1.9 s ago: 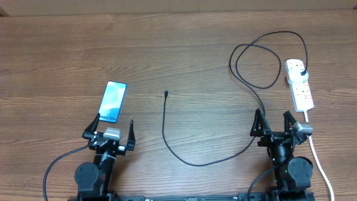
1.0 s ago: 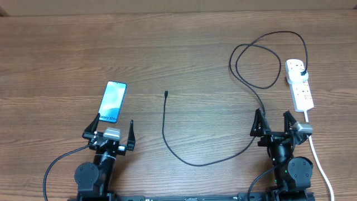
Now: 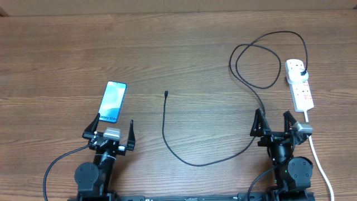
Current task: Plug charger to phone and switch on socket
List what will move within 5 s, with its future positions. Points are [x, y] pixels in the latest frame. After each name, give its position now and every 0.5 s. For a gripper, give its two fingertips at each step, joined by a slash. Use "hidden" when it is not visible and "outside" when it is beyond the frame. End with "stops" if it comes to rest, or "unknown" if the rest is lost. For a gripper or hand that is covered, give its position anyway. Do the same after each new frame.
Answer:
robot's left gripper: [100, 115]/[131, 121] [101, 115]/[131, 121] [101, 115]/[131, 121] [101, 115]/[131, 121] [101, 114]/[131, 121] [102, 114]/[132, 121] [102, 114]/[133, 120] [102, 114]/[132, 120] [102, 99]/[133, 106] [112, 78]/[140, 86] [113, 77]/[140, 84]

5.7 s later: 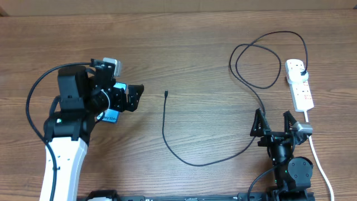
robot's left gripper: [116, 82]/[142, 88] [116, 85]/[142, 90] [107, 82]/[135, 83] [105, 87]/[132, 87] [104, 91]/[129, 93] [98, 95]/[123, 97] [95, 88]/[120, 90] [98, 90]/[122, 92] [100, 93]/[124, 95] [102, 99]/[126, 101] [102, 104]/[126, 105]

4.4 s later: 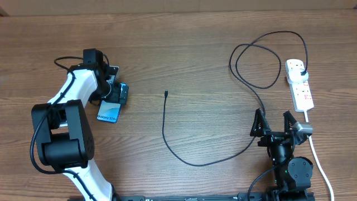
blue-screen smartphone: [113, 102] [113, 102] [113, 102] [113, 102] [113, 102] [113, 102] [112, 102] [107, 103] stops
robot's left gripper: [102, 98]/[126, 100] [102, 103]/[126, 104] [102, 105]/[126, 104] [102, 109]/[126, 102] [100, 103]/[124, 98] [101, 98]/[124, 101] [98, 97]/[122, 100] [94, 100]/[118, 100] [96, 107]/[120, 103] [97, 108]/[121, 103] [99, 108]/[123, 106]

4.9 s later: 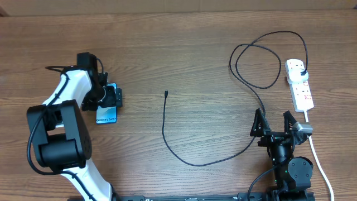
blue-screen smartphone: [107, 103] [111, 102] [111, 102] [111, 101] [111, 99] [111, 98] [112, 97] [113, 92] [122, 92] [128, 95] [128, 95]
robot's left gripper: [98, 109]/[121, 105] [100, 108]/[124, 105] [100, 104]/[124, 101] [102, 104]/[122, 101] [102, 106]/[122, 104] [102, 99]/[122, 96] [105, 100]/[124, 97] [104, 94]/[124, 90] [111, 92]/[130, 85] [116, 89]/[133, 80] [114, 88]/[138, 82]

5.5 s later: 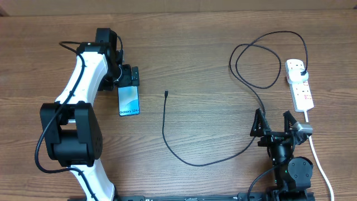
robot's left gripper: [112, 88]/[137, 84] [112, 87]/[138, 85] [116, 97]/[140, 96] [118, 96]/[139, 96] [118, 97]/[139, 96] [116, 88]/[137, 87] [115, 92]/[139, 91] [117, 97]/[139, 96] [118, 97]/[138, 96] [118, 96]/[138, 95] [133, 89]/[150, 85]

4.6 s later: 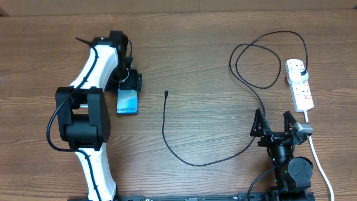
blue-screen smartphone: [128, 93] [134, 92] [140, 91] [147, 90] [150, 90] [156, 89] [160, 88] [163, 87] [165, 85] stops
robot's left gripper: [119, 91]/[139, 90] [137, 88]/[152, 84] [142, 89]/[156, 83] [141, 90]/[156, 82] [142, 93]/[155, 82] [151, 96]/[163, 82] [160, 92]/[169, 76] [162, 93]/[170, 75] [163, 92]/[171, 74] stops

